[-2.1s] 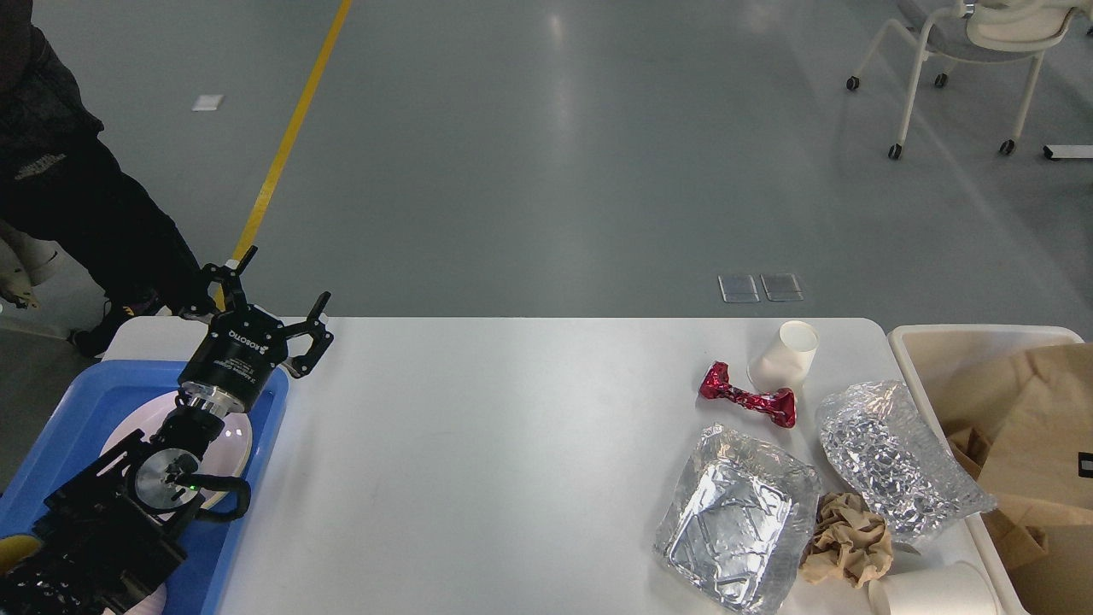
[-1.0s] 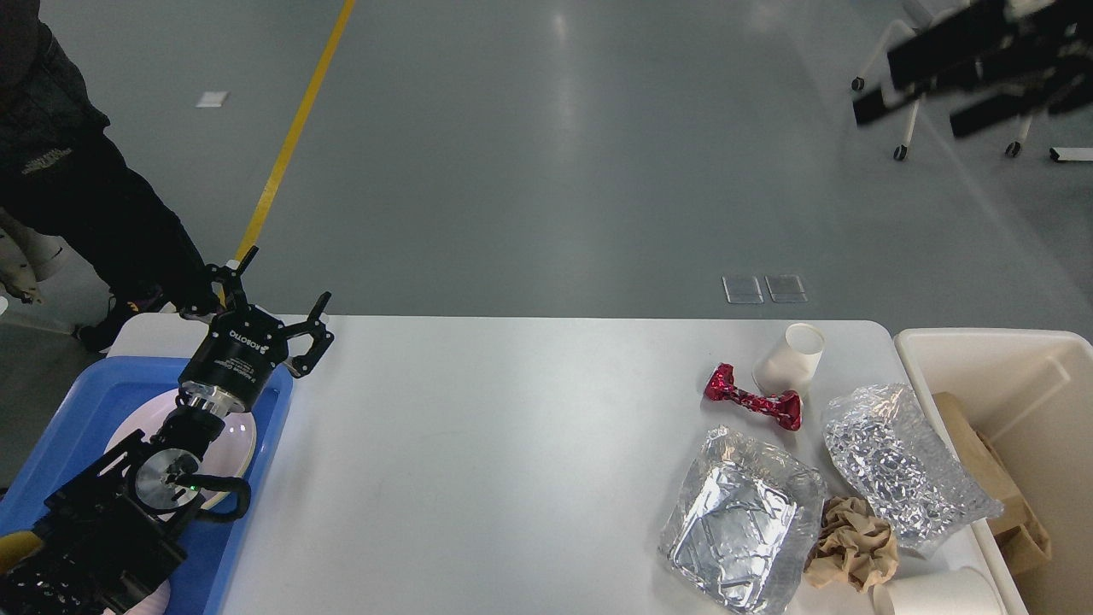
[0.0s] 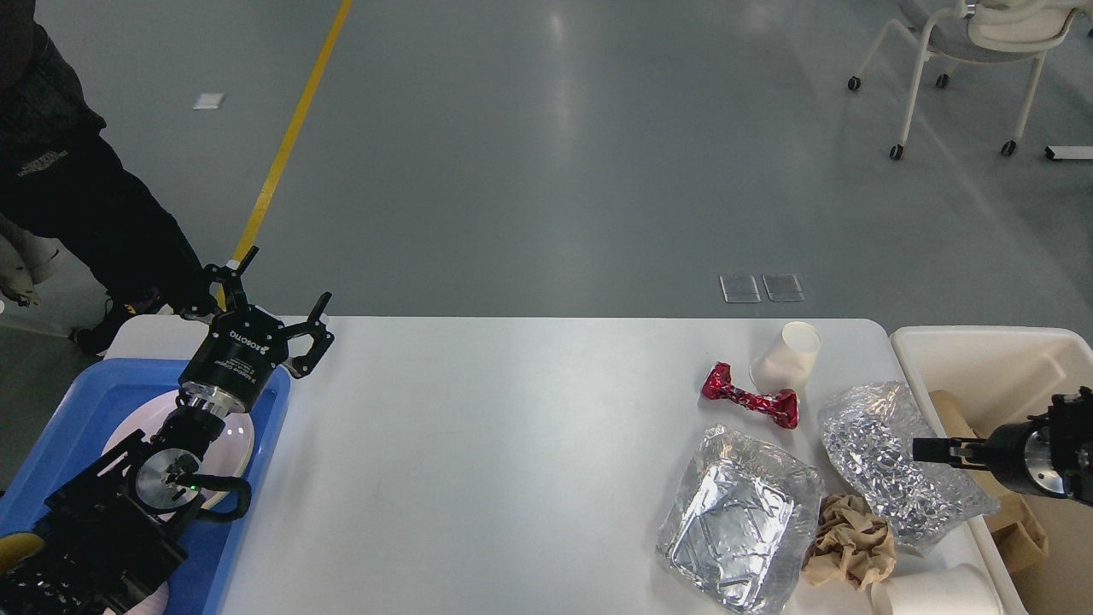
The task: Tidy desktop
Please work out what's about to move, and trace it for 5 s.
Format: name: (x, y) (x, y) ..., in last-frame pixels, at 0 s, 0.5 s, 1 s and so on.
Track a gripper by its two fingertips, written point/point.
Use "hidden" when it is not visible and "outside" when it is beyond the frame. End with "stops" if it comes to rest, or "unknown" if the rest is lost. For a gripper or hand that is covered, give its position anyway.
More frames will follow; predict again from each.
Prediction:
crinkled foil sheet: (898, 460) (895, 464) (876, 451) (892, 401) (947, 291) (1038, 228) (1054, 317) (1037, 510) (1002, 541) stops
robot's right gripper: (904, 450)/(971, 457) (889, 450)/(942, 453) (900, 448)/(900, 448) (901, 447)/(901, 447) (1010, 245)/(1010, 245) outside outside (1077, 500)/outside (1071, 369)/outside (787, 184)/(881, 175) (781, 370)/(859, 368)

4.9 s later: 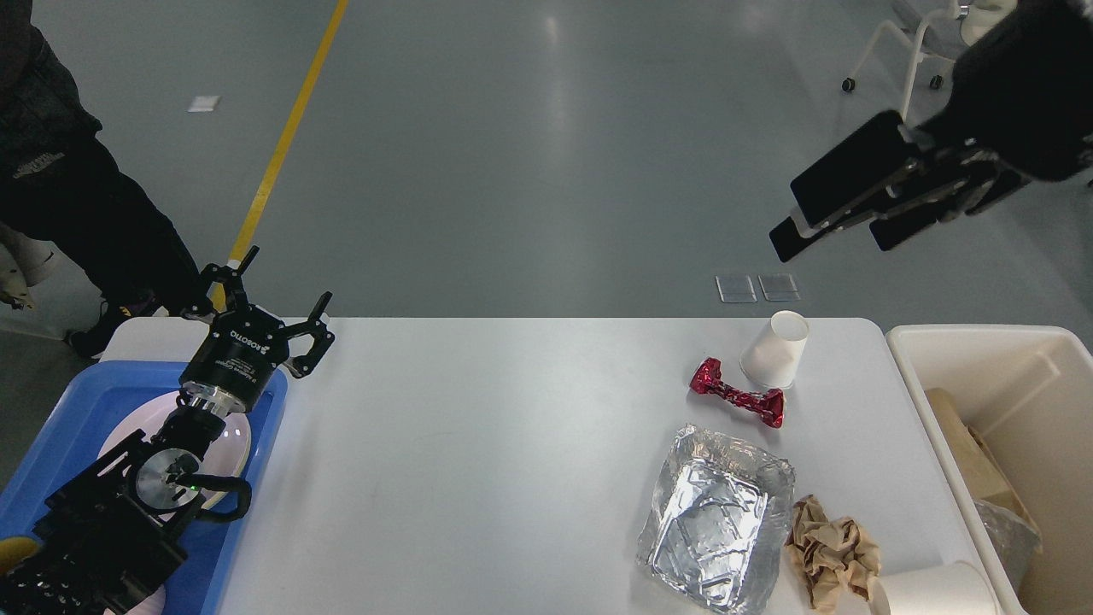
aluminium foil tray: (719, 519) (719, 519) (719, 519) (721, 531) (806, 393) (954, 165) (1061, 343) (1049, 510) (1025, 539) (1021, 551) (1020, 555)
crumpled brown paper ball: (835, 555) (854, 559) (873, 563) stops
robot's right gripper: (782, 311)/(868, 302) (731, 522)/(799, 531) (740, 532)/(771, 538) (759, 532)/(759, 532) (843, 422)/(843, 422) (1022, 119)/(1022, 119) outside outside (1091, 479)/outside (1047, 462)/outside (880, 254)/(968, 257)

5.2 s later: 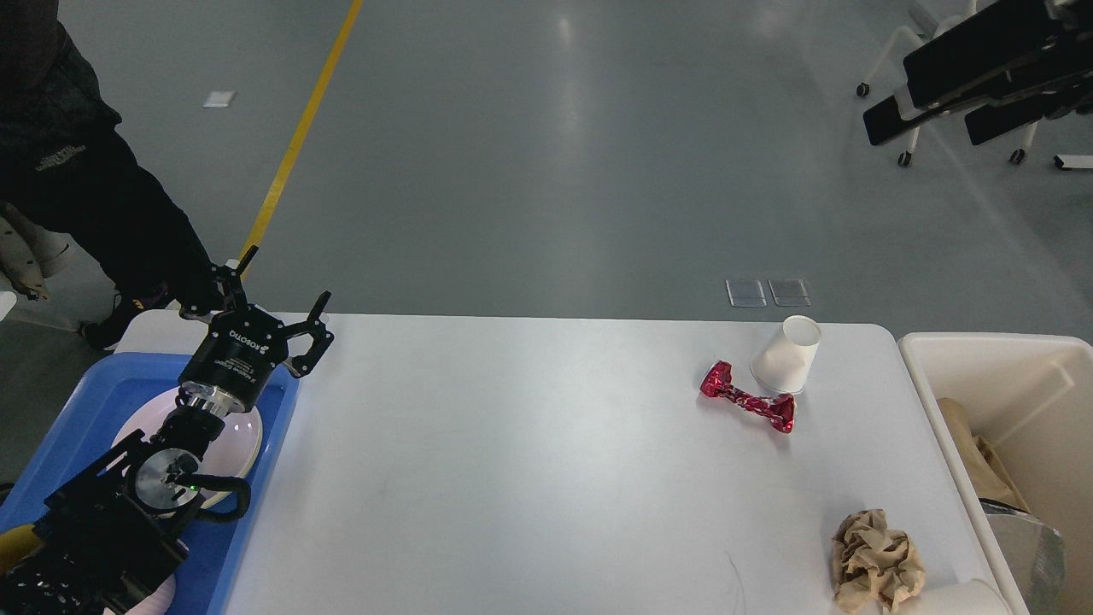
crumpled brown paper ball: (873, 557) (873, 557) (873, 557) (868, 556) (855, 547) (930, 437) (1013, 319) (1079, 234) (1059, 470) (1049, 478) hidden
robot's right gripper: (858, 148)/(952, 143) (912, 419)/(995, 436) (853, 504)/(926, 522) (830, 529)/(898, 551) (843, 555)/(843, 555) (940, 480)/(940, 480) (1068, 119)/(1068, 119) outside (1058, 475)/outside (1029, 465)/outside (1022, 351)/outside

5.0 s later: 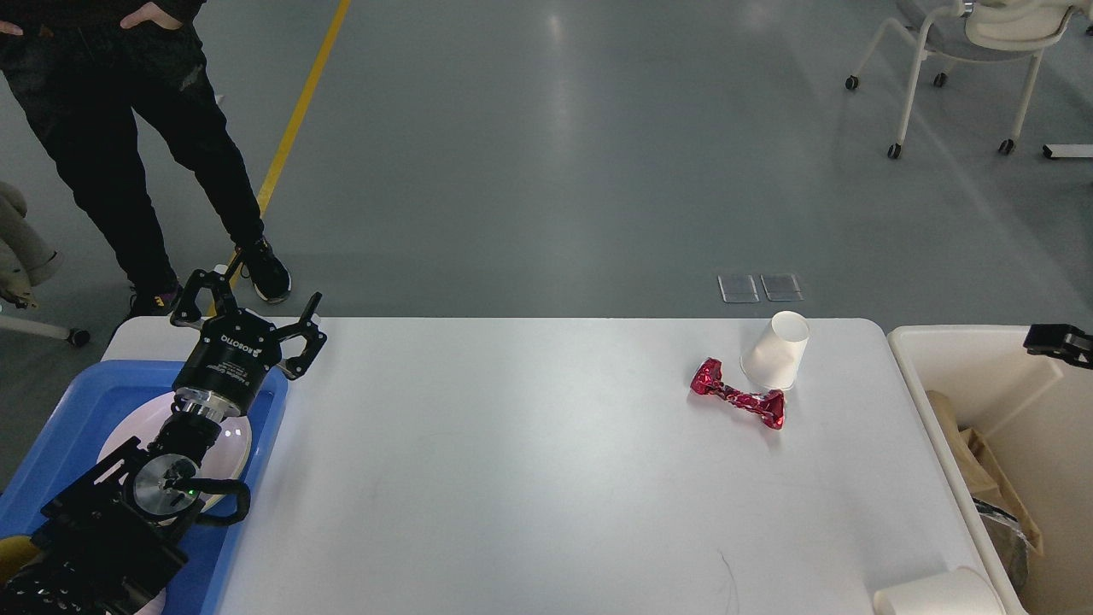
white paper cup: (939, 598) (939, 598) (939, 598) (939, 598) (947, 596) (961, 593) (987, 572) (992, 567) (992, 562) (982, 503) (960, 469)
robot's right gripper: (1015, 351)/outside (826, 130)/(909, 160) (928, 369)/(1008, 403) (889, 536)/(955, 594) (898, 562)/outside (912, 559)/outside (953, 532)/(1016, 593) (976, 538)/(976, 538) (974, 526)/(974, 526) (986, 455)/(986, 455) (982, 454)/(982, 454)

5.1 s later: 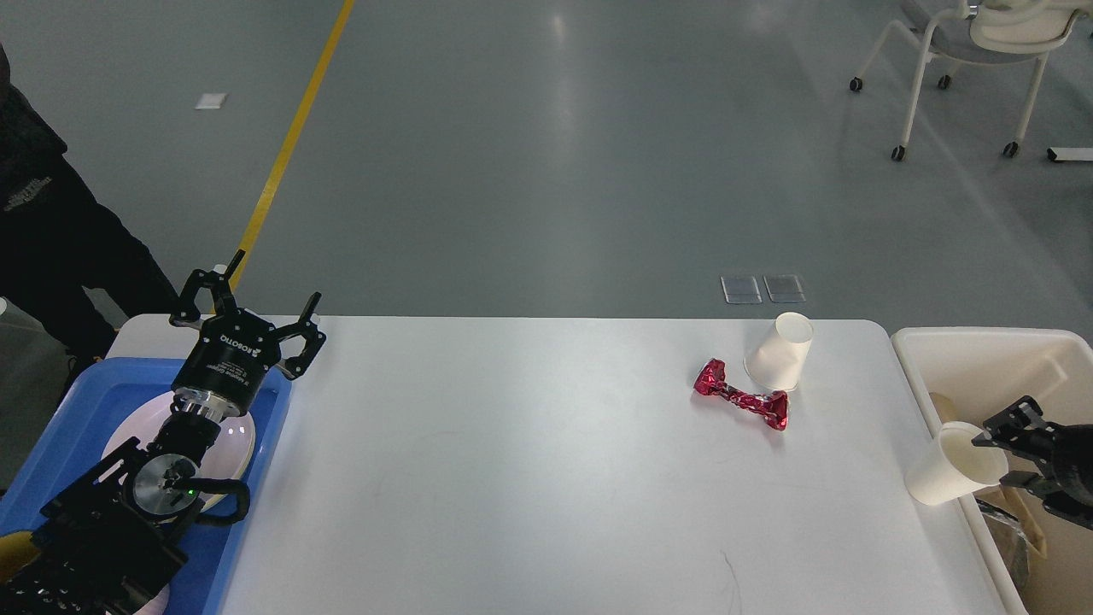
white paper cup: (956, 463) (960, 465) (960, 465) (960, 465) (960, 465) (960, 465) (960, 465) (960, 465) (952, 458) (944, 451) (1025, 246)
robot's right gripper: (981, 454)/(981, 454) (970, 412)/(1020, 475) (988, 370)/(1038, 415) (1058, 405)/(1058, 405) (1038, 347)/outside (1049, 159)/outside (1035, 441)/outside (993, 442)/(1071, 474) (972, 477)/(972, 477) (956, 464)/(956, 464) (1061, 243)/(1061, 243)

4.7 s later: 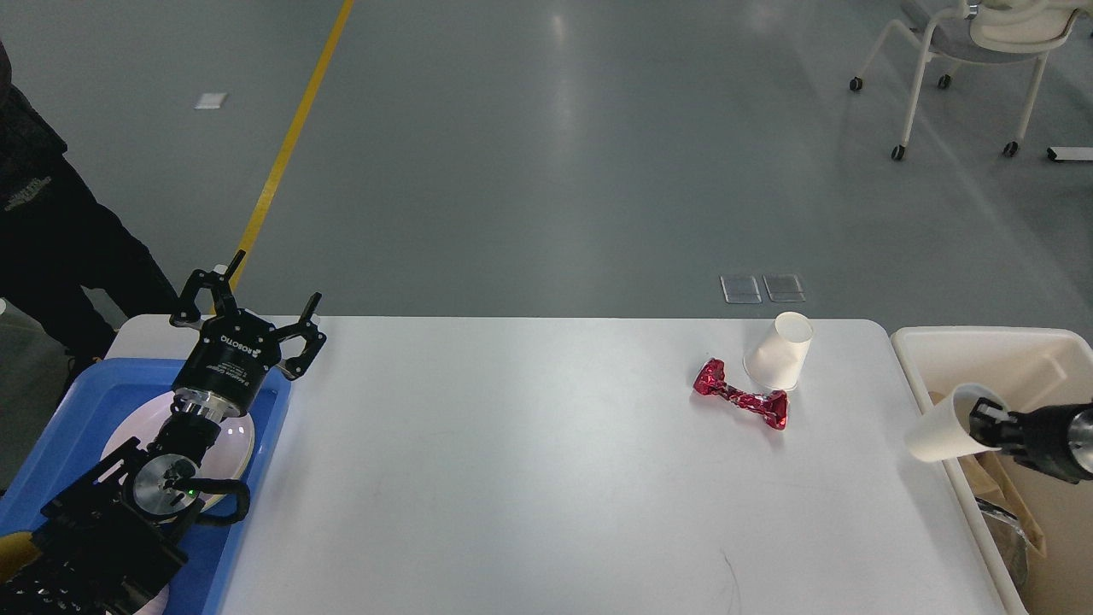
white paper cup: (955, 424) (1085, 95) hidden (1045, 516) hidden hidden hidden hidden hidden hidden hidden
white paper cup: (779, 352) (779, 352) (779, 352) (779, 352) (779, 352) (779, 352) (779, 352) (779, 352) (774, 350) (775, 346) (780, 330)
robot's right gripper: (970, 429)/(970, 429) outside outside (1048, 487)/outside (1016, 428)/outside (851, 129)/(950, 113) (785, 276)/(853, 281) (774, 310)/(831, 336) (752, 314)/(805, 343) (764, 334)/(789, 348) (775, 346)/(775, 346)

